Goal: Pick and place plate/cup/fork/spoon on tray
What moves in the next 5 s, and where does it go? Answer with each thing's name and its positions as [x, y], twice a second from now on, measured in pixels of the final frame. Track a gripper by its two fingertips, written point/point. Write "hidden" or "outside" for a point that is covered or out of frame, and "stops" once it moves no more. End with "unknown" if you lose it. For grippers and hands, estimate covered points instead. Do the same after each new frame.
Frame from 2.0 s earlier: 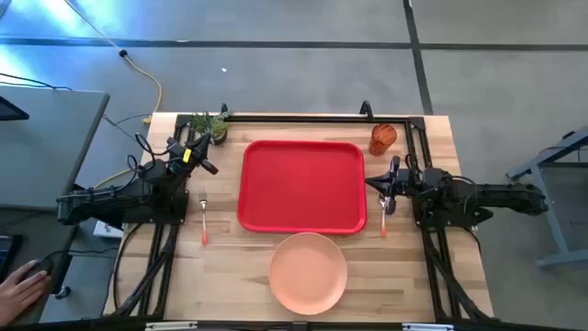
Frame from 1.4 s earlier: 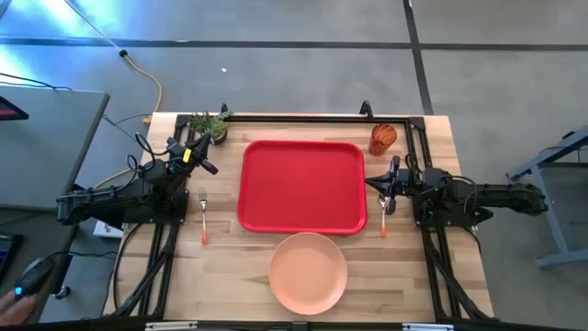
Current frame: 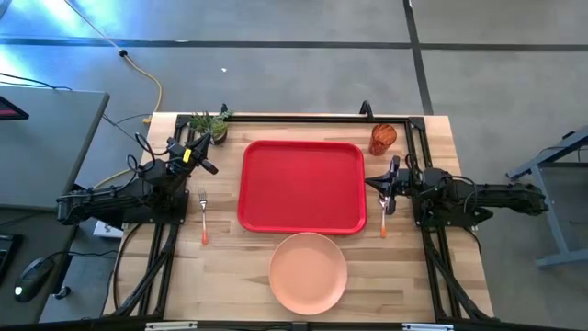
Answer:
robot's left gripper: [210, 134]/[210, 135] [210, 134]/[210, 135] [209, 134]/[209, 134] [210, 133]/[210, 134] [214, 136]/[214, 137] [207, 131]/[207, 131] [202, 124]/[203, 124] [228, 140]/[228, 140] [229, 131]/[229, 131] [257, 138]/[258, 140] [297, 193]/[297, 202]
robot's right gripper: [365, 180]/[365, 180] [365, 180]/[365, 180] [365, 180]/[365, 180] [365, 179]/[365, 179] [378, 152]/[378, 152] [381, 139]/[381, 139] [368, 142]/[368, 142] [348, 147]/[348, 147] [342, 137]/[342, 137] [342, 145]/[342, 145] [341, 151]/[341, 151]

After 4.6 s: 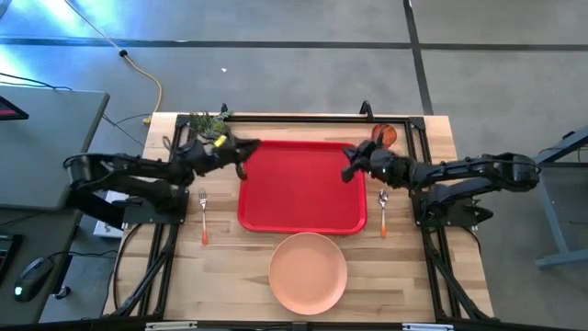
peach plate: [308, 273] [308, 273] [308, 273] [308, 273] [301, 273] [291, 278] [305, 220] [308, 199] [307, 192] [306, 185] [306, 185]
robot's left gripper: [263, 142]/[263, 145] [297, 202]/[297, 210] [286, 235]/[286, 243] [282, 239]/[284, 247] [280, 245]/[281, 250] [285, 242]/[285, 243] [290, 187]/[290, 188] [284, 156]/[284, 156] [280, 167]/[282, 169] [281, 162]/[286, 167] [280, 155]/[286, 163]
robot's right gripper: [342, 149]/[342, 149] [341, 150]/[341, 150] [336, 156]/[336, 155] [337, 162]/[337, 162] [336, 161]/[336, 161] [335, 163]/[335, 163] [327, 187]/[327, 187] [341, 180]/[341, 180] [341, 180]/[341, 180] [341, 181]/[341, 181] [338, 185]/[338, 185]

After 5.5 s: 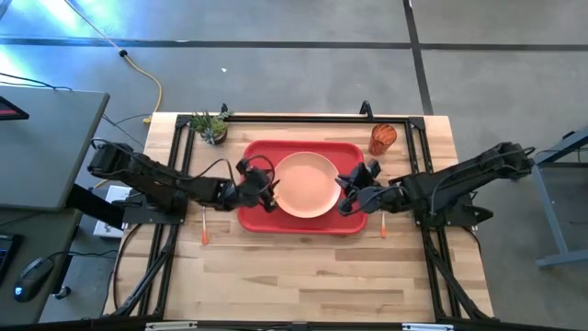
orange-handled spoon: [383, 212] [383, 212] [383, 212] [383, 212] hidden hidden [398, 214] [398, 214] [399, 212] [398, 210] hidden
robot's left gripper: [273, 170]/[280, 180] [267, 175]/[274, 184] [267, 180]/[273, 189] [269, 186]/[274, 195] stops
robot's right gripper: [335, 180]/[338, 177] [337, 185]/[343, 177] [371, 182]/[379, 178] [384, 194]/[393, 191] [378, 197]/[385, 194] [378, 195]/[379, 195] [389, 196]/[389, 196] [389, 192]/[394, 190] [379, 202]/[388, 195] [382, 198]/[383, 197] [380, 189]/[380, 189]

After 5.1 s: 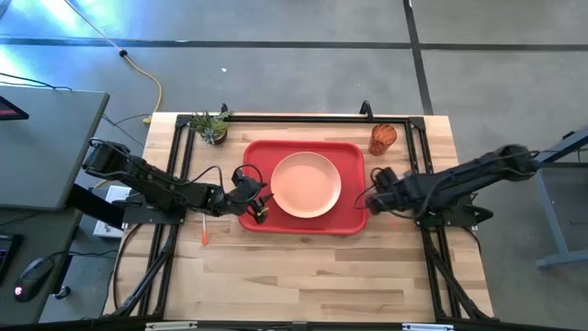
orange-handled spoon: hidden [349, 195] [322, 197] [314, 200] [314, 201] [307, 203] [293, 201] [268, 184] [256, 175] [257, 177] [260, 178]
robot's left gripper: [268, 185]/[274, 194] [287, 194]/[291, 204] [307, 194]/[310, 204] [312, 191]/[313, 197] [316, 193]/[318, 199] [316, 199]/[316, 200] [298, 198]/[298, 198] [270, 180]/[270, 180] [258, 171]/[258, 171] [256, 176]/[257, 177] [259, 172]/[259, 172]
robot's right gripper: [381, 186]/[381, 186] [351, 180]/[351, 180] [324, 182]/[324, 182] [318, 185]/[318, 185] [317, 186]/[317, 186] [314, 192]/[314, 192] [319, 197]/[321, 194] stops

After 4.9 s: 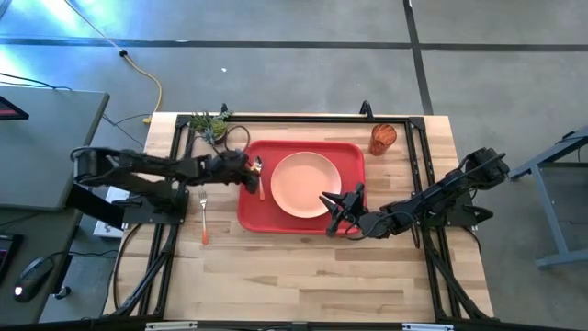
orange-handled fork: [204, 216] [204, 216] [204, 216] [204, 216] [204, 216] [204, 216] [204, 216] [201, 219] [197, 221] [225, 219] [254, 210]
robot's left gripper: [260, 174]/[260, 175] [233, 184]/[234, 185] [225, 178]/[227, 187] [207, 179]/[208, 188] [202, 180]/[205, 188] [200, 182]/[204, 190] [196, 187]/[201, 194] [201, 192]/[202, 194] [203, 192]/[203, 192] [231, 186]/[231, 186] [249, 181]/[249, 181]
robot's right gripper: [320, 197]/[322, 194] [321, 199]/[323, 196] [320, 196]/[322, 193] [322, 196]/[324, 193] [320, 200]/[322, 198] [320, 203]/[321, 200] [319, 204]/[321, 201] [320, 204]/[321, 201] [319, 202]/[321, 199] [306, 209]/[308, 206] [275, 216]/[279, 207]

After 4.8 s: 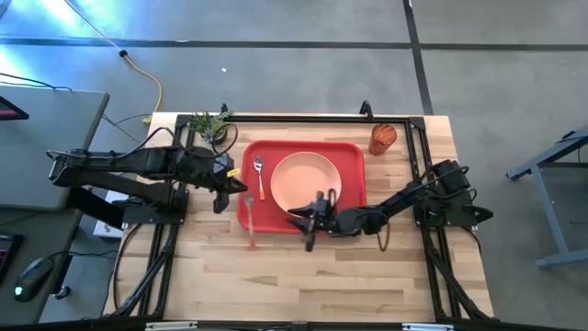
orange-handled fork: [250, 222] [258, 196] [264, 186] stops
robot's left gripper: [247, 188]/[247, 188] [256, 171]/[256, 171] [263, 152]/[263, 152] [266, 155]/[266, 156] [267, 152]/[270, 158] [282, 157]/[284, 165] [281, 170]/[282, 178] [284, 174]/[285, 181] [322, 154]/[324, 161] [362, 109]/[366, 115] [372, 107]/[377, 112]
robot's right gripper: [286, 218]/[288, 212] [274, 219]/[278, 210] [284, 219]/[288, 210] [286, 216]/[291, 207] [312, 196]/[320, 187] [348, 175]/[357, 170] [333, 189]/[341, 183] [361, 178]/[371, 176] [355, 205]/[364, 202] [378, 213]/[387, 211] [381, 218]/[390, 216]

